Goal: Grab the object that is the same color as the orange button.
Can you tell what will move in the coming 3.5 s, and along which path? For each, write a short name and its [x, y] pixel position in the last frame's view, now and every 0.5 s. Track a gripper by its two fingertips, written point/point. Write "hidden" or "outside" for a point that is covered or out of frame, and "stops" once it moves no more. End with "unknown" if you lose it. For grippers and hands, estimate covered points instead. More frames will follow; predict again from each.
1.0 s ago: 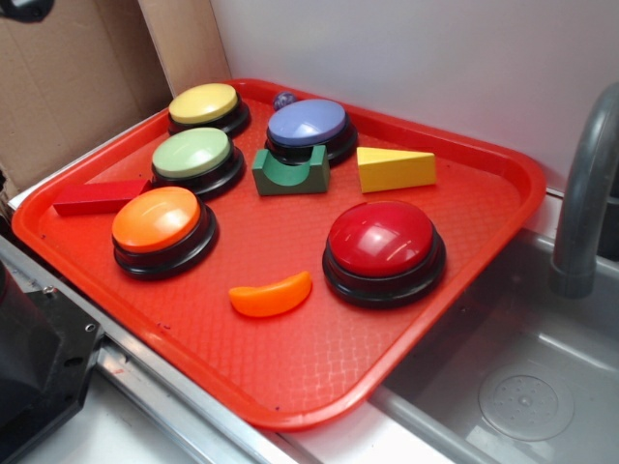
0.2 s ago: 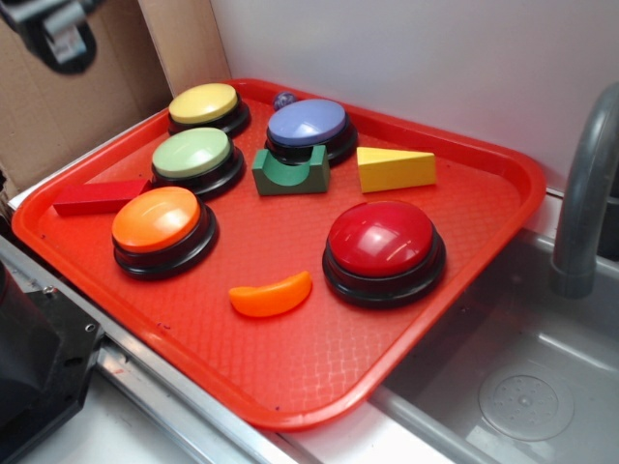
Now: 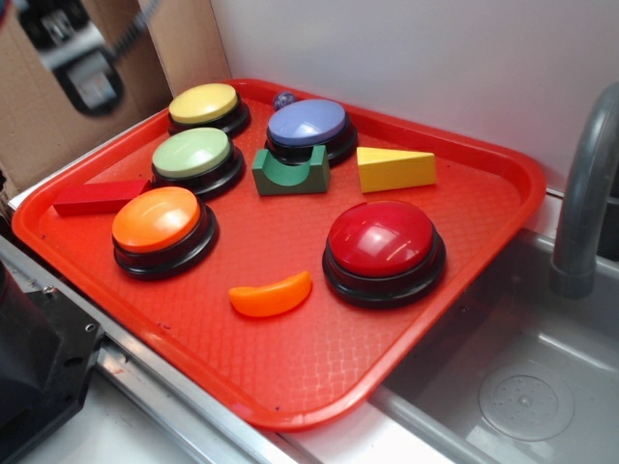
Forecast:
orange toy fruit slice: [271, 296] [271, 296] [271, 296] [271, 296] [271, 296] [269, 289] [265, 291] [211, 205]
robot's right gripper: [96, 55]/[119, 93] [215, 164]/[223, 224] [254, 228]/[265, 288] [265, 250]/[279, 307] [272, 264]/[284, 317] [275, 277]/[283, 311] [268, 278]/[277, 307] [218, 193]/[237, 213]

